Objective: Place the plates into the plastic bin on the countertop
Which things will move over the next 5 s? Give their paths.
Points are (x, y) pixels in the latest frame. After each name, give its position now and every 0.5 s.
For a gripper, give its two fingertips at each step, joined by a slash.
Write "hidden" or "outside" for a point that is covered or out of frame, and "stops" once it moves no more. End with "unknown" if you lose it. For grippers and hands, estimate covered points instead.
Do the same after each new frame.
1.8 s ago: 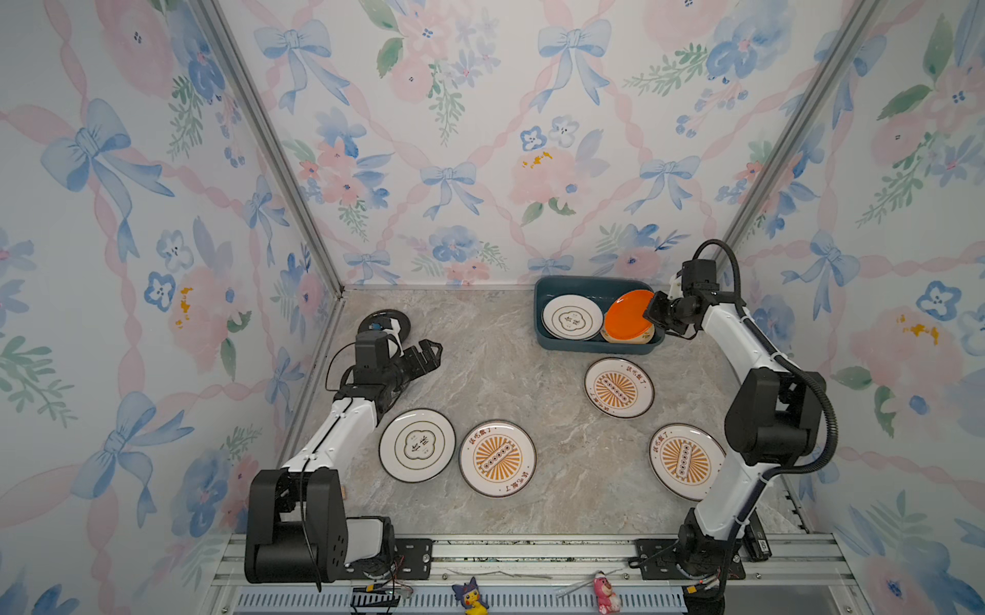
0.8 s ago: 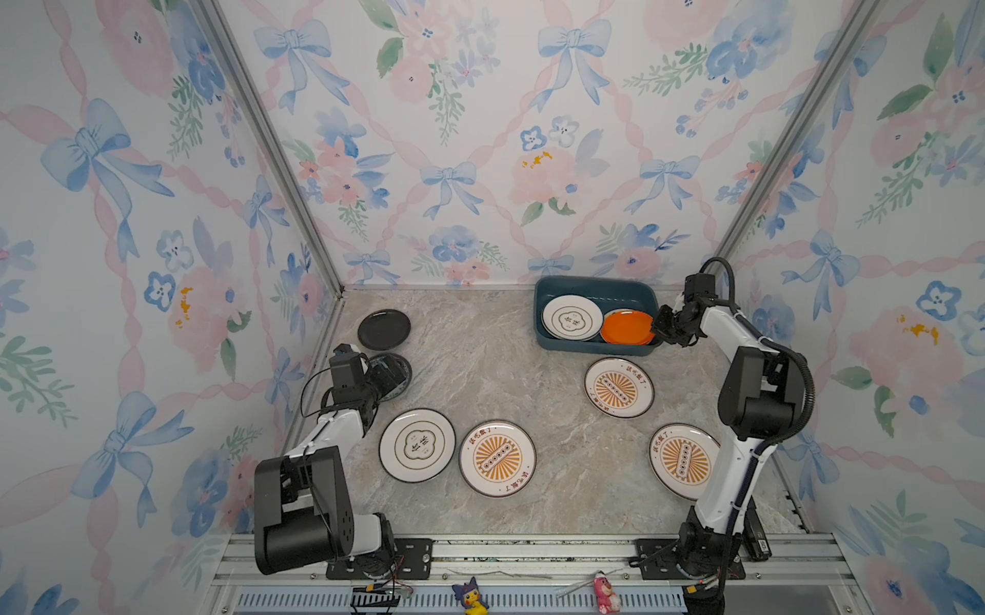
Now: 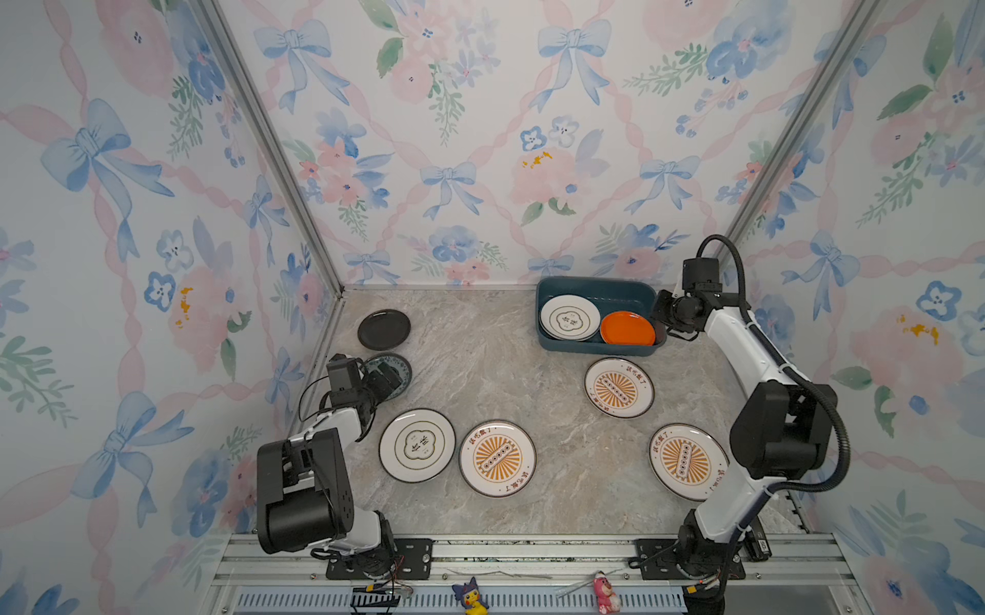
robot's left gripper: (370, 395)/(396, 371) (368, 394)/(384, 372) (371, 393)/(386, 373) (381, 392)/(395, 372) (370, 391)/(387, 368) (374, 411)/(391, 386) (375, 407)/(392, 384) (367, 404)/(385, 379) (374, 424)/(391, 399) (372, 413)/(383, 396) (378, 404)/(384, 396)
robot's right gripper: (650, 310)/(664, 316) (628, 325)/(643, 330) (625, 327)/(640, 332) (621, 327)/(635, 332) (616, 328)/(631, 333) (616, 335)/(631, 339) stops

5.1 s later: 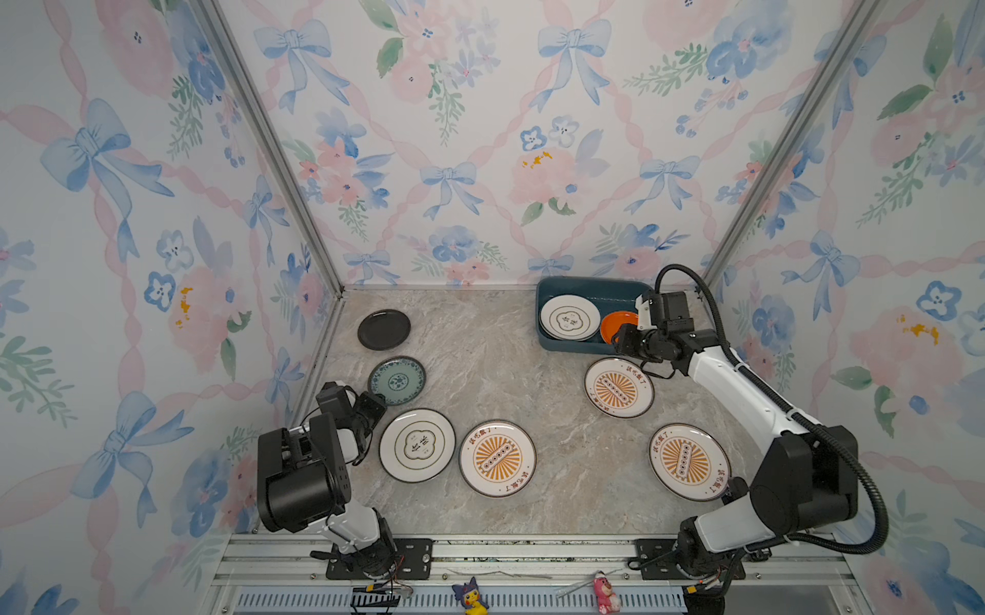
green patterned plate: (397, 380) (404, 381) (416, 375) (442, 359) (476, 349) (497, 351) (505, 351) (559, 335) (628, 315) (641, 317) (637, 323)
robot's left gripper: (380, 403)/(384, 397) (386, 400)/(387, 398) (393, 399)/(393, 397) (418, 367)/(419, 365) (453, 359)/(453, 358) (473, 359)/(474, 358) (480, 359)/(481, 359) (472, 367)/(492, 353) (467, 372)/(492, 363) stops
robot's right gripper: (612, 340)/(627, 344) (604, 339)/(620, 343) (578, 341)/(593, 343) (533, 354)/(548, 352) (510, 359)/(525, 362) (503, 355)/(510, 358) (509, 353)/(510, 354) (554, 333)/(555, 333) (640, 315)/(642, 316) (642, 324)/(643, 325) (638, 328)/(639, 329)

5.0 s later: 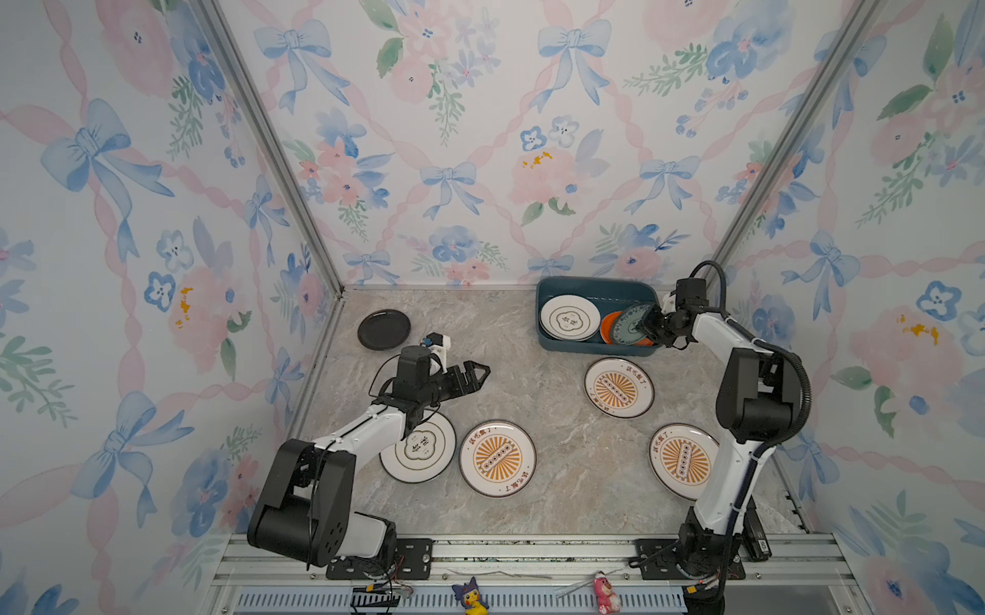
white plate with orange sunburst: (619, 387) (619, 387) (619, 387) (619, 387) (619, 387) (619, 387) (619, 387) (624, 390) (608, 395) (566, 391) (564, 383)
robot's left gripper: (463, 378)/(489, 370) (464, 378)/(490, 369) (467, 376)/(492, 366) (473, 375)/(499, 367) (531, 377)/(558, 374) (569, 398)/(594, 397) (583, 391)/(598, 389) (592, 387)/(594, 387) (581, 392)/(583, 392) (534, 381)/(535, 381) (531, 378)/(532, 377)
robot's right gripper: (638, 328)/(639, 329) (636, 330)/(641, 335) (641, 328)/(653, 338) (650, 330)/(664, 339) (672, 321)/(688, 331) (669, 343)/(687, 353) (668, 342)/(685, 352) (667, 344)/(684, 354) (650, 355)/(671, 367) (608, 369)/(631, 380) (581, 373)/(591, 377)

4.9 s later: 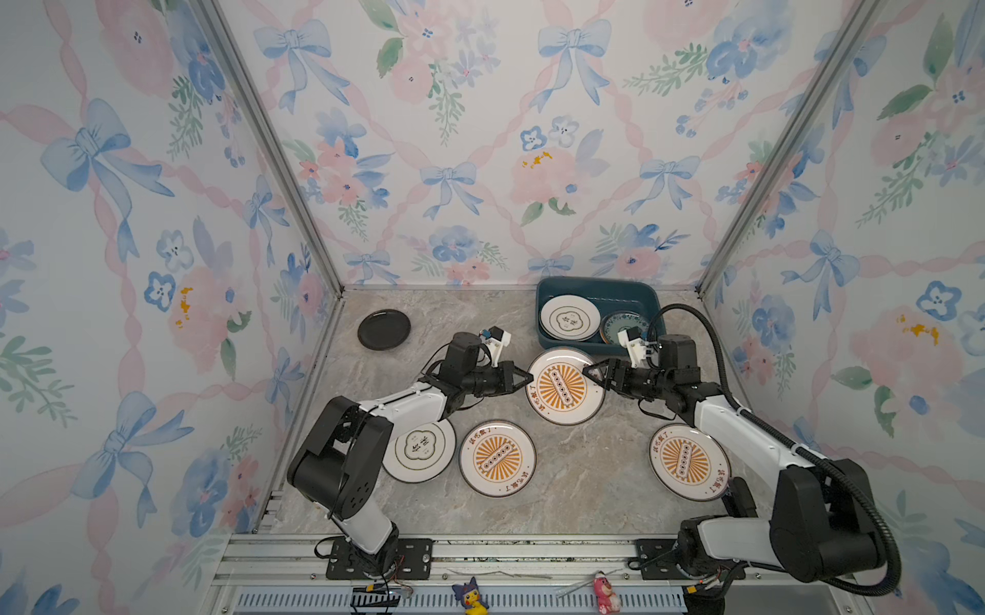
white plate with orange sunburst: (565, 386) (560, 374) (569, 338) (591, 311) (581, 310) (575, 313) stops
robot's left gripper: (531, 378)/(533, 378) (526, 367)/(527, 366) (508, 359)/(531, 355) (464, 368)/(490, 361) (460, 370)/(486, 363) (459, 376)/(485, 369) (459, 376)/(485, 369) (471, 382)/(498, 376) (556, 397)/(585, 402) (615, 435)/(642, 443) (646, 444)/(667, 449)
robot's right gripper: (583, 372)/(598, 378) (577, 374)/(577, 374) (587, 339)/(587, 339) (605, 314)/(605, 314) (593, 313)/(593, 313) (587, 314)/(590, 318) (589, 316)/(597, 326) (601, 318)/(612, 327) (649, 304)/(665, 313) (683, 341)/(703, 354) (680, 348)/(700, 360)

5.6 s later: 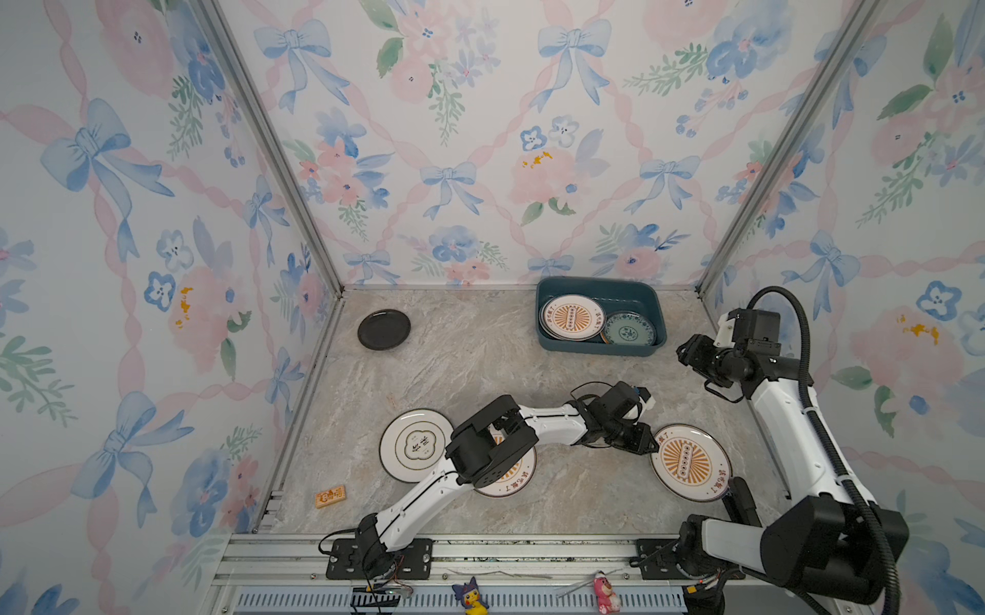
white plate with orange sunburst: (691, 461) (674, 453) (652, 442) (605, 423) (552, 402) (543, 383) (541, 376) (538, 373) (534, 360) (572, 340) (597, 310)
robot's left gripper: (653, 448)/(659, 450) (649, 441)/(652, 442) (622, 419)/(624, 419) (571, 402)/(573, 402) (522, 387)/(523, 387) (511, 368)/(512, 368) (510, 364)/(511, 363) (507, 362)/(510, 361) (500, 367)/(517, 363) (475, 357)/(507, 355) (460, 359)/(493, 355)
robot's right gripper: (679, 350)/(699, 363) (678, 354)/(698, 367) (678, 358)/(697, 371) (654, 367)/(673, 379) (604, 378)/(618, 387) (571, 382)/(580, 389) (560, 380)/(560, 380) (559, 378)/(559, 378) (558, 357)/(558, 357) (597, 328)/(597, 328) (619, 310)/(619, 310)

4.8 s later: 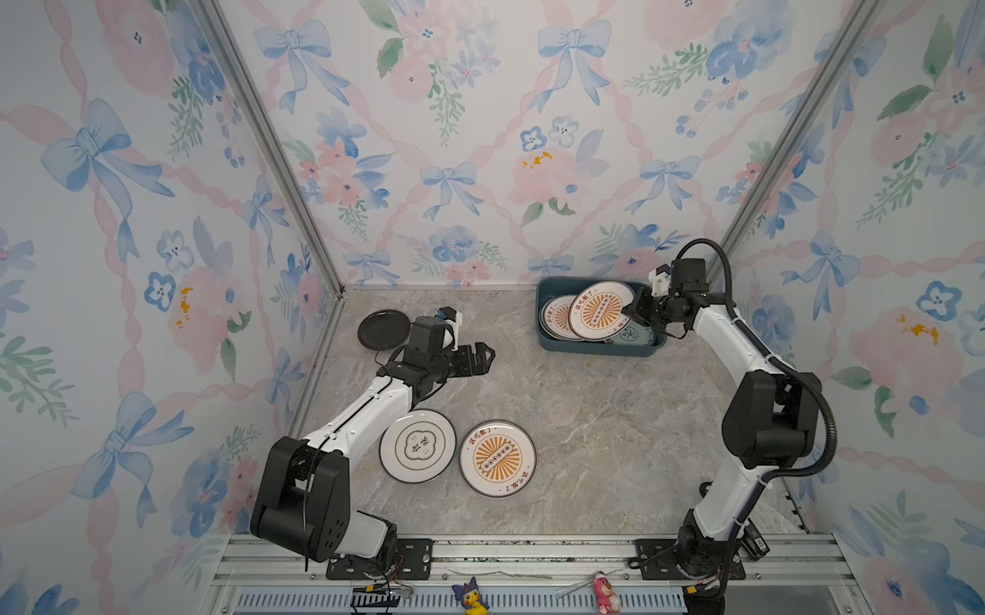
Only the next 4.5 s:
white plate with orange sunburst: (602, 309) (591, 312) (583, 312) (575, 313) stops
robot's left gripper: (462, 357)/(495, 353) (457, 360)/(490, 356) (456, 360)/(489, 356) (456, 361)/(489, 356) (455, 361)/(488, 356) (450, 360)/(483, 354) (433, 361)/(467, 353) (407, 363)/(441, 349) (371, 375)/(397, 351) (360, 364)/(376, 339)
robot's right gripper: (622, 311)/(622, 311) (611, 314)/(611, 315) (602, 316)/(602, 316) (592, 319)/(596, 323) (588, 314)/(597, 324) (588, 314)/(602, 324) (595, 320)/(611, 329) (606, 317)/(623, 325) (619, 310)/(638, 317) (619, 322)/(638, 329)

